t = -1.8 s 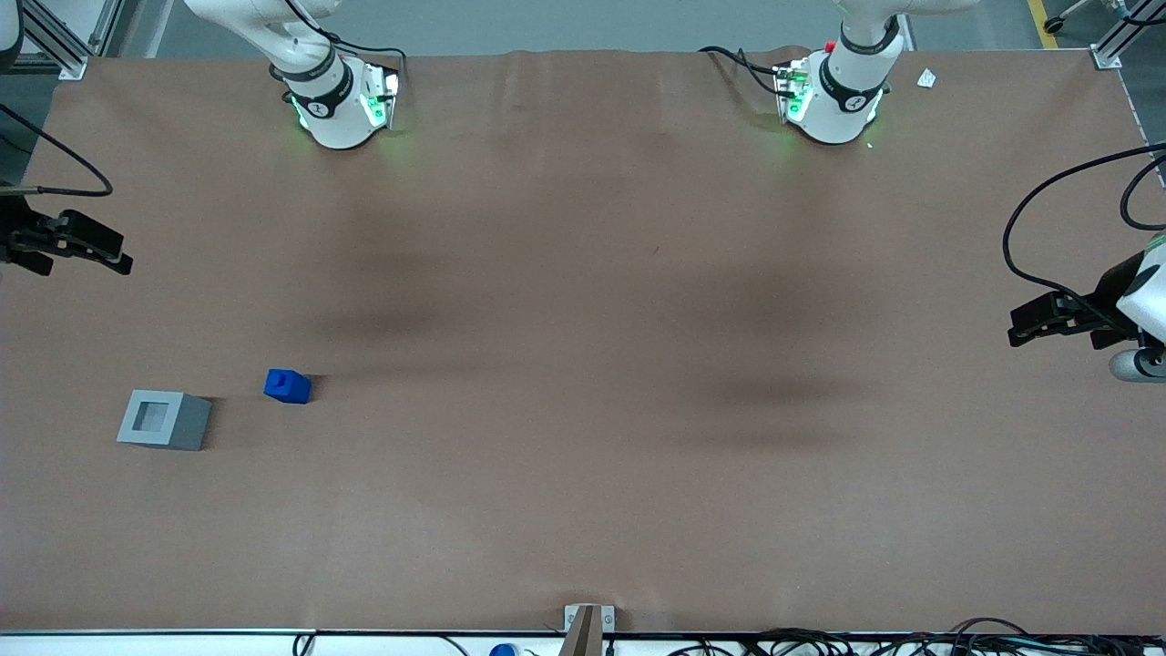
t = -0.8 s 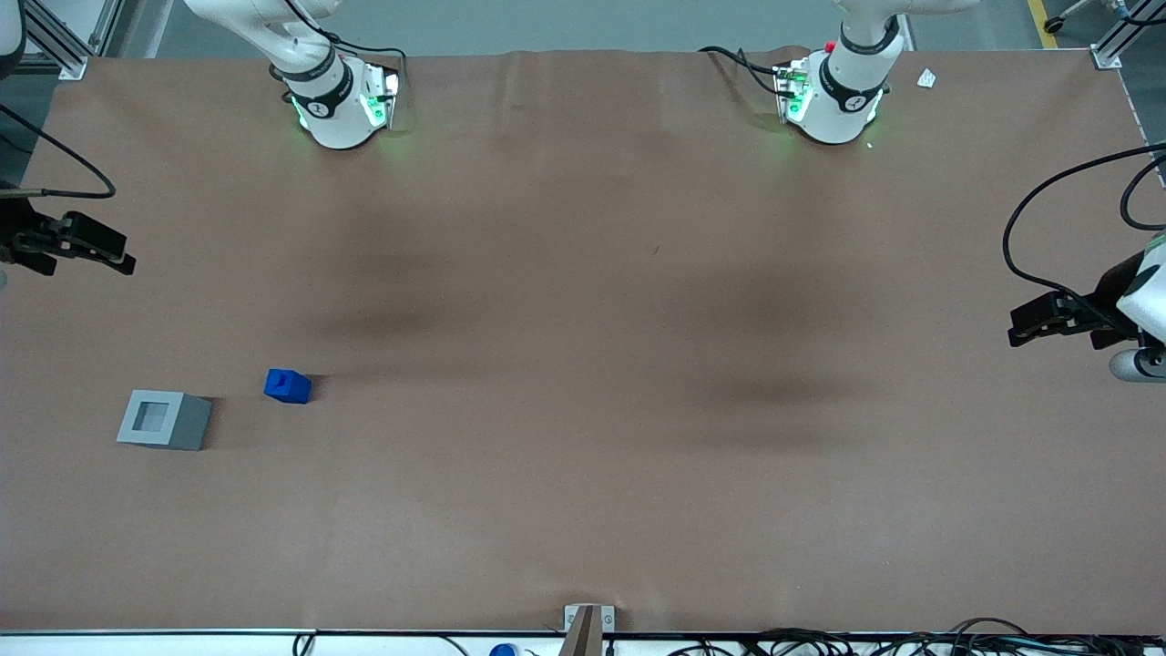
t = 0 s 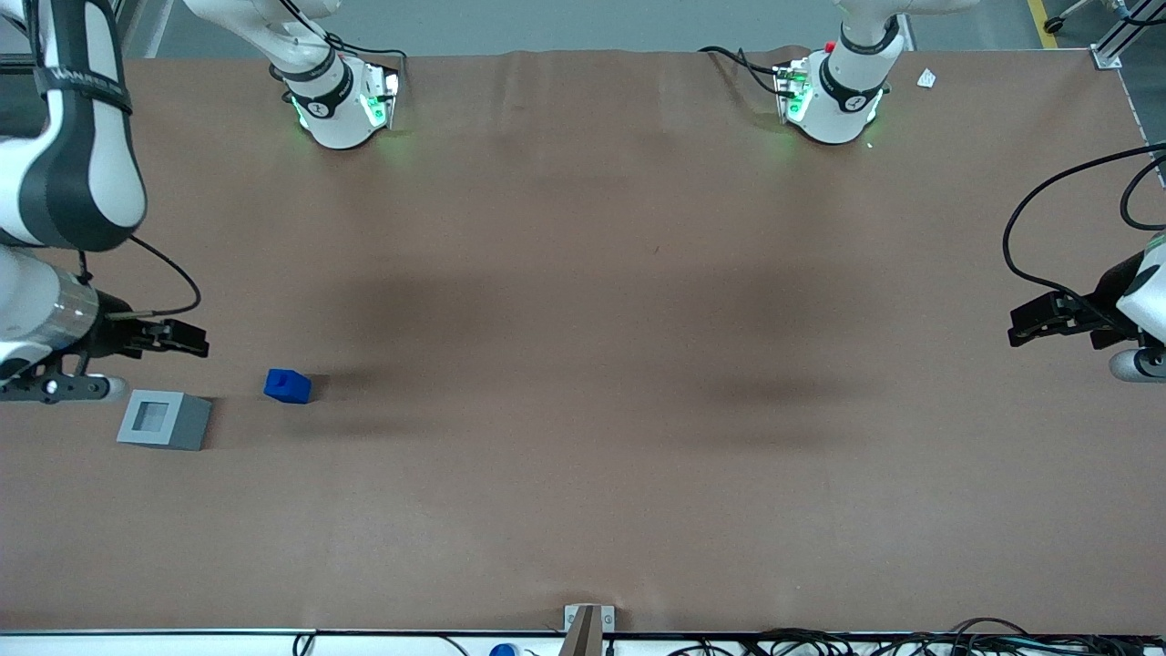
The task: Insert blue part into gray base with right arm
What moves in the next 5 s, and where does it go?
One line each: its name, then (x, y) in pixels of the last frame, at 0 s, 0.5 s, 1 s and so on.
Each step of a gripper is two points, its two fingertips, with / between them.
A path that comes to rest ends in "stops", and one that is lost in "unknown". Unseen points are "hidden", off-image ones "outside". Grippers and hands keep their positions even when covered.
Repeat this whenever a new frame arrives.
blue part: (288, 386) (288, 386) (288, 386) (288, 386) (288, 386) (288, 386) (288, 387) (273, 390) (248, 392) (206, 394) (138, 391)
left gripper: (208, 352)/(204, 335) (250, 377)/(248, 361) (270, 385)/(268, 370) (287, 392)/(287, 377) (300, 390)/(300, 378) (305, 385)/(305, 374) (301, 383)/(301, 374) (283, 385)/(283, 375) (256, 389)/(258, 379) (213, 391)/(214, 380) (143, 385)/(143, 374)

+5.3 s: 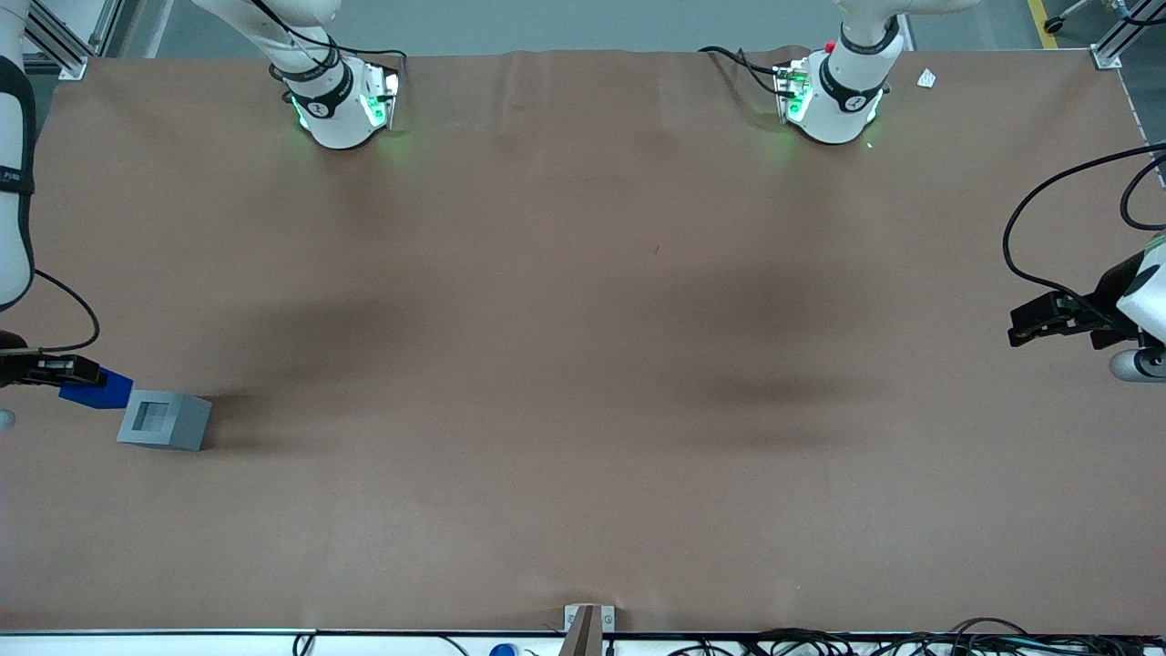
blue part: (97, 388) (89, 387) (107, 399) (113, 414) (116, 415) (118, 417) (124, 417) (129, 410) stops
left gripper: (98, 381)/(98, 368) (91, 380)/(91, 367) (111, 394)/(111, 381) (119, 408)/(119, 397) (122, 411)/(122, 399) (125, 413)/(125, 401) (131, 414)/(131, 401) (135, 407)/(135, 396) stops

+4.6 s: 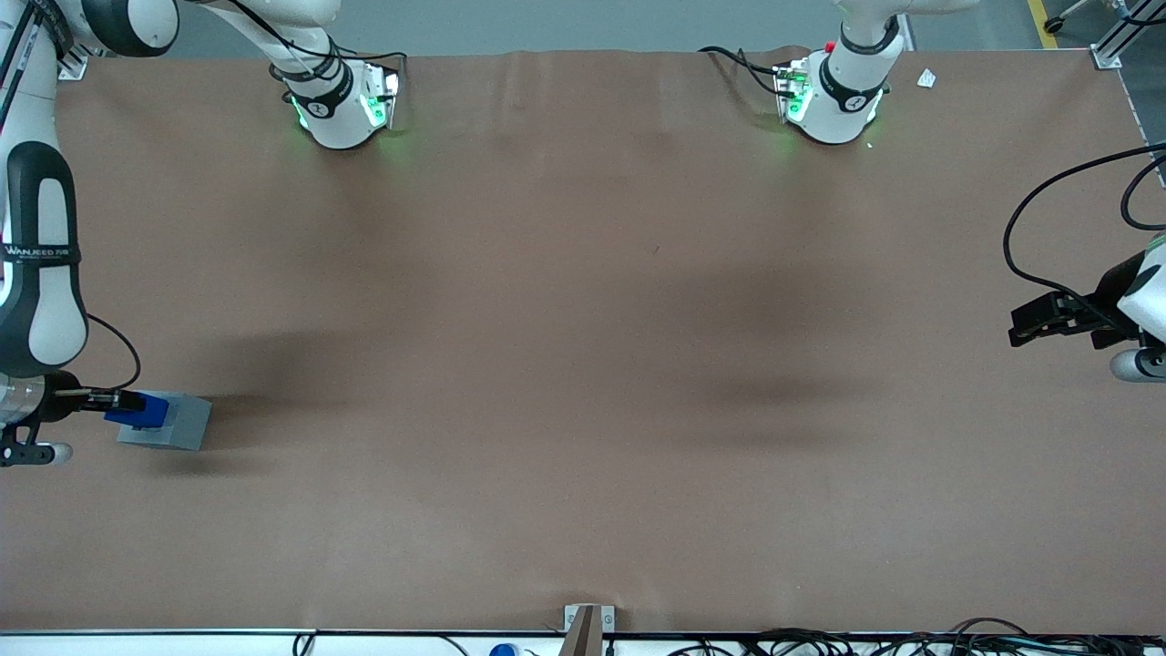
left gripper: (142, 408)/(142, 395) (144, 408)/(144, 395) (144, 408)/(144, 395) (144, 408)/(144, 395) (144, 408)/(144, 395) (144, 409)/(144, 397) (146, 414)/(145, 400) (146, 408)/(142, 393) (137, 382)/(130, 365) (128, 355)/(118, 337) (128, 312)/(117, 291)

